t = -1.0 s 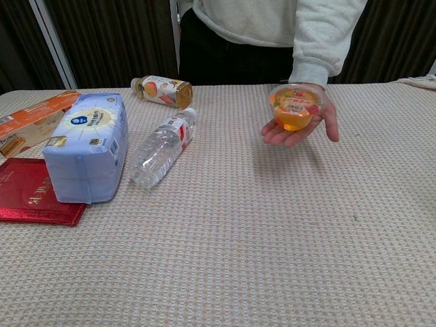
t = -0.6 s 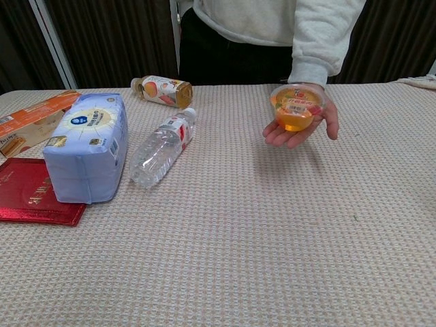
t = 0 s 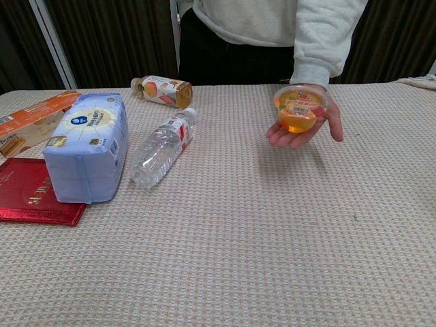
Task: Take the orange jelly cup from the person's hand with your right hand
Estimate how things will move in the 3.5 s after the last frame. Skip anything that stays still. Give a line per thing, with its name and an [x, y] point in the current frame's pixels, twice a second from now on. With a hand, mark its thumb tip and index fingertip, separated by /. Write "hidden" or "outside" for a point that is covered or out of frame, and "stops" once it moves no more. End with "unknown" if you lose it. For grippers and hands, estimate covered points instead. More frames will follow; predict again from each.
orange jelly cup: [300, 108] [301, 108] [302, 109] [302, 110] [306, 117] [311, 89] [400, 145] [419, 209]
human hand: [339, 140]/[293, 148] [341, 141]/[294, 149] [340, 142]/[294, 149] [339, 144]/[294, 150] [347, 147]/[305, 158] [345, 143]/[294, 155] [344, 139]/[291, 151] [345, 136]/[291, 147]
right robot hand: outside outside [343, 115]/[322, 58] [300, 127]/[286, 84] [293, 133]/[281, 101] [296, 108]/[284, 72] [397, 169]/[371, 125] [416, 235]/[385, 188]

